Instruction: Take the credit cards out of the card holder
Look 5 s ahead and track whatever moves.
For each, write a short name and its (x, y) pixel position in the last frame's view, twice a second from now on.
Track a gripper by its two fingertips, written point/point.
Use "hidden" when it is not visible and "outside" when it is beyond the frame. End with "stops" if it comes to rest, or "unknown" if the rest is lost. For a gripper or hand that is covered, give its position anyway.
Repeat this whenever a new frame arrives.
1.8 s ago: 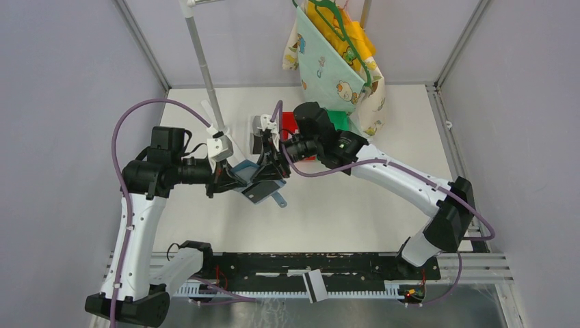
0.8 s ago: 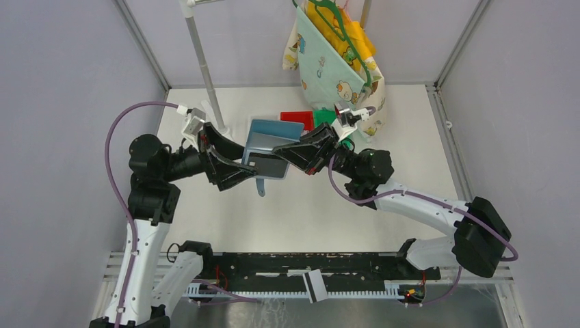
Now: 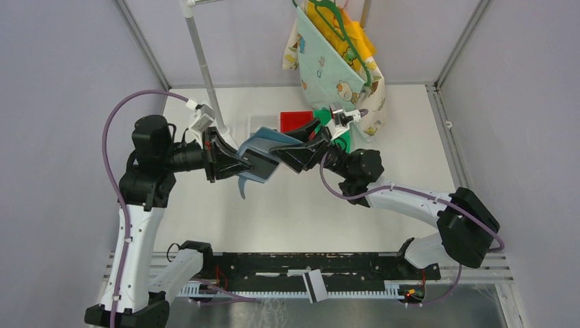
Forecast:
blue card holder: (266, 155) (262, 161) (260, 151) (256, 153) (259, 155) (260, 156) (254, 166) stops
black credit card: (258, 165) (256, 172) (251, 161) (245, 163) (248, 163) (249, 160) (246, 168) stops
robot's left gripper: (254, 163)/(254, 165) (252, 166)/(254, 181) (254, 163)/(259, 179) (255, 161)/(256, 171) (256, 165)/(256, 167) (254, 163)/(255, 164) (248, 172)/(250, 173) stops
robot's right gripper: (269, 150)/(268, 139) (265, 153)/(265, 153) (271, 144)/(271, 144) (265, 147)/(265, 147) (269, 149)/(268, 148) (291, 144)/(293, 128) (271, 167)/(274, 155) (259, 178)/(260, 173) (255, 175)/(255, 173) (254, 171)/(254, 170) (257, 168)/(257, 168)

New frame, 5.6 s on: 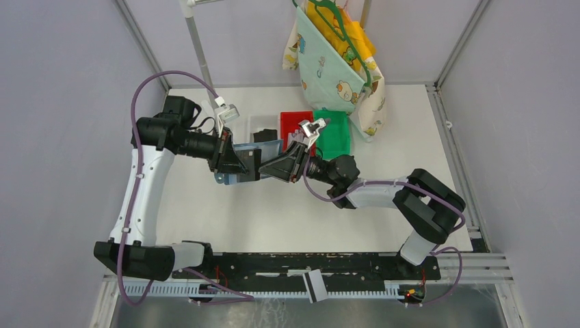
blue card holder: (251, 163) (255, 164) (254, 163) (243, 162) (233, 162) (234, 163) (236, 162) (240, 162) (244, 163) (246, 165) (250, 166)
black credit card: (248, 165) (254, 166) (273, 159) (273, 141) (269, 126) (266, 128) (265, 139) stops
robot's left gripper: (250, 170)/(250, 171) (250, 170)/(251, 172) (249, 170)/(250, 171) (237, 160)/(239, 161) (229, 168)/(231, 168) (229, 169)/(230, 170) (231, 168)/(233, 168) (234, 168)/(236, 169) (238, 170)/(239, 171) (241, 171)/(242, 172) (242, 171)/(243, 173)
robot's right gripper: (259, 168)/(258, 166) (262, 164)/(262, 164) (281, 157)/(281, 157) (290, 147)/(290, 147) (275, 126)/(275, 126) (271, 128)/(271, 128) (271, 132)/(273, 132) (276, 125)/(290, 119) (262, 164)/(269, 148) (262, 166)/(270, 152) (259, 164)/(259, 164)

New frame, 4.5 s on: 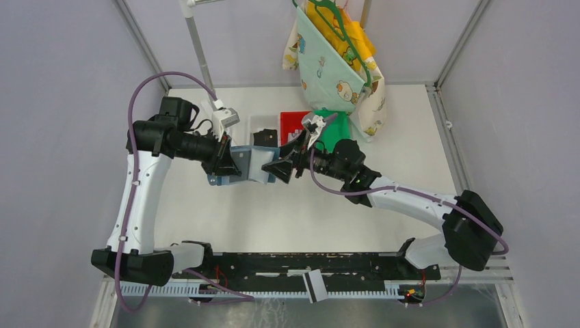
blue card holder: (246, 165) (250, 166) (255, 165) (257, 166) (259, 167) (258, 169) stops
robot's right gripper: (263, 166)/(271, 152) (259, 164)/(259, 164) (266, 161)/(266, 161) (267, 160)/(267, 160) (267, 161)/(267, 161) (266, 163)/(266, 163) (266, 168)/(266, 167) (272, 168)/(269, 158) (274, 174)/(271, 157) (266, 173)/(270, 159) (264, 169)/(264, 167)

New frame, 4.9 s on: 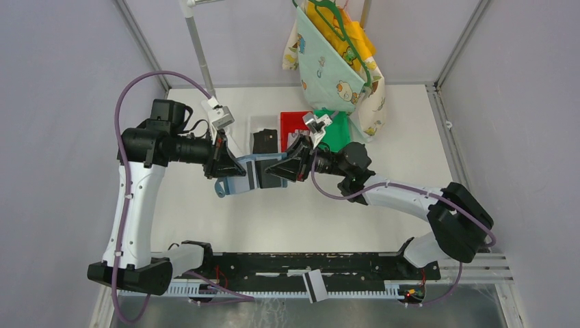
blue card holder: (255, 173) (261, 170) (263, 169) (261, 162) (260, 158) (260, 161) (260, 163) (261, 165) (260, 167) (259, 161) (255, 162)
silver credit card: (245, 177) (250, 172) (252, 170) (252, 163) (251, 159) (253, 163) (254, 165) (256, 167) (256, 170) (255, 164) (254, 162)
robot's left gripper: (246, 171)/(246, 171) (250, 165)/(253, 176) (252, 174)/(252, 175) (250, 167)/(251, 168) (252, 162)/(252, 163) (251, 168)/(252, 168) (251, 167)/(252, 168) (253, 170)/(254, 171) (253, 169)/(253, 170) (252, 160)/(252, 161) (255, 161)/(256, 163)
robot's right gripper: (265, 169)/(264, 166) (271, 165)/(271, 165) (276, 165)/(274, 162) (298, 147)/(301, 132) (269, 167)/(271, 156) (265, 167)/(264, 159) (260, 161)/(260, 160) (266, 162)/(266, 162) (269, 169)/(266, 165) (260, 161)/(260, 161) (262, 160)/(262, 160)

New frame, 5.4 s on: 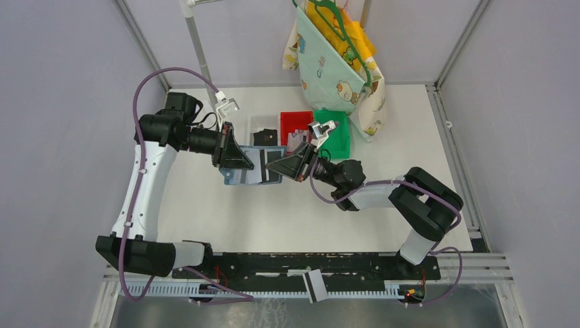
blue card holder: (255, 165) (254, 162) (253, 159) (253, 156) (250, 156) (249, 157) (250, 155) (253, 149) (256, 145) (256, 148) (256, 172)
silver credit card: (258, 166) (269, 160) (279, 153) (294, 145) (299, 128) (296, 132) (296, 141) stops
robot's left gripper: (254, 165)/(254, 166) (254, 158)/(254, 159) (254, 157)/(255, 158) (253, 155)/(254, 156) (249, 154)/(249, 155) (248, 155)/(249, 155) (247, 154)/(248, 154) (250, 146)/(251, 146) (253, 144)/(253, 144) (251, 144)/(255, 148) (245, 147)/(254, 164)
robot's right gripper: (267, 163)/(267, 163) (263, 162)/(260, 160) (264, 161)/(264, 161) (299, 148)/(299, 148) (301, 128)/(301, 128) (296, 134)/(297, 134) (296, 137)/(304, 136) (298, 154)/(304, 143) (279, 164)/(281, 154) (275, 153)/(275, 153) (277, 172)/(277, 172)

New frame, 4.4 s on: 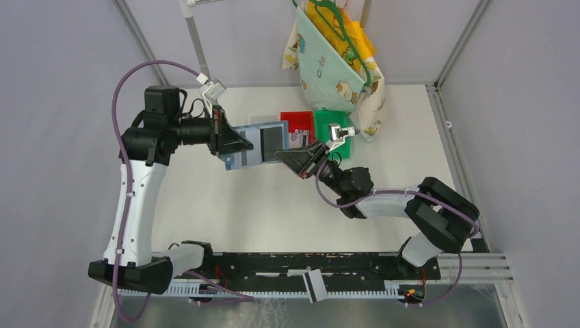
blue card holder: (256, 145) (256, 168) (251, 182) (255, 175) (260, 169) (263, 172) (268, 176) (268, 180) (267, 183) (266, 178) (264, 160)
robot's left gripper: (253, 145)/(254, 146) (244, 146)/(254, 163) (255, 169)/(257, 179) (260, 169)/(260, 169) (264, 156)/(264, 156) (262, 156)/(265, 167) (255, 172)/(258, 187) (256, 181)/(257, 188) (257, 180)/(258, 182) (259, 180)/(259, 180) (259, 154)/(260, 154)
robot's right gripper: (274, 152)/(274, 152) (276, 169)/(276, 169) (271, 177)/(271, 177) (267, 181)/(266, 168) (277, 170)/(271, 157) (271, 165)/(271, 165) (268, 169)/(268, 169) (265, 171)/(265, 171) (264, 176)/(264, 176) (263, 182)/(261, 160) (288, 157)/(294, 139)

